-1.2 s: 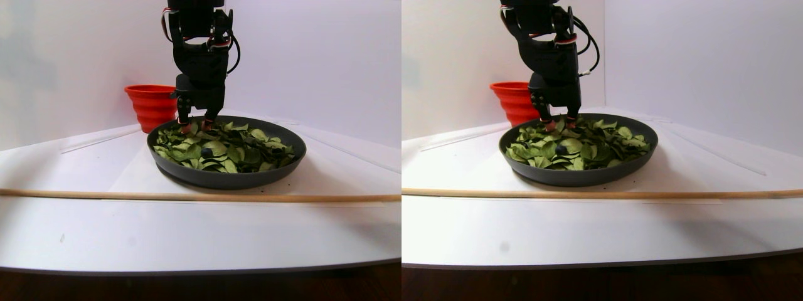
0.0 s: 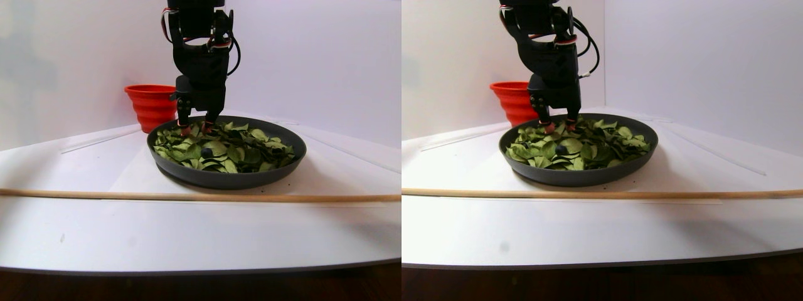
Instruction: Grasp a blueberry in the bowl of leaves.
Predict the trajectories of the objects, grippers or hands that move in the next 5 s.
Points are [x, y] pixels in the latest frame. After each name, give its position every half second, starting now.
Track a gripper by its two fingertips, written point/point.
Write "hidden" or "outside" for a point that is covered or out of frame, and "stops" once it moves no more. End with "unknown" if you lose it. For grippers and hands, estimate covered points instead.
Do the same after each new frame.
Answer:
black gripper with red fingertips: [186, 135]/[207, 132] [184, 133]/[208, 130] [183, 129]/[208, 127] [186, 134]/[211, 131] [188, 139]/[214, 135] [191, 141]/[217, 137] [193, 143]/[220, 140] [194, 151]/[222, 148] [195, 156]/[222, 154] stops

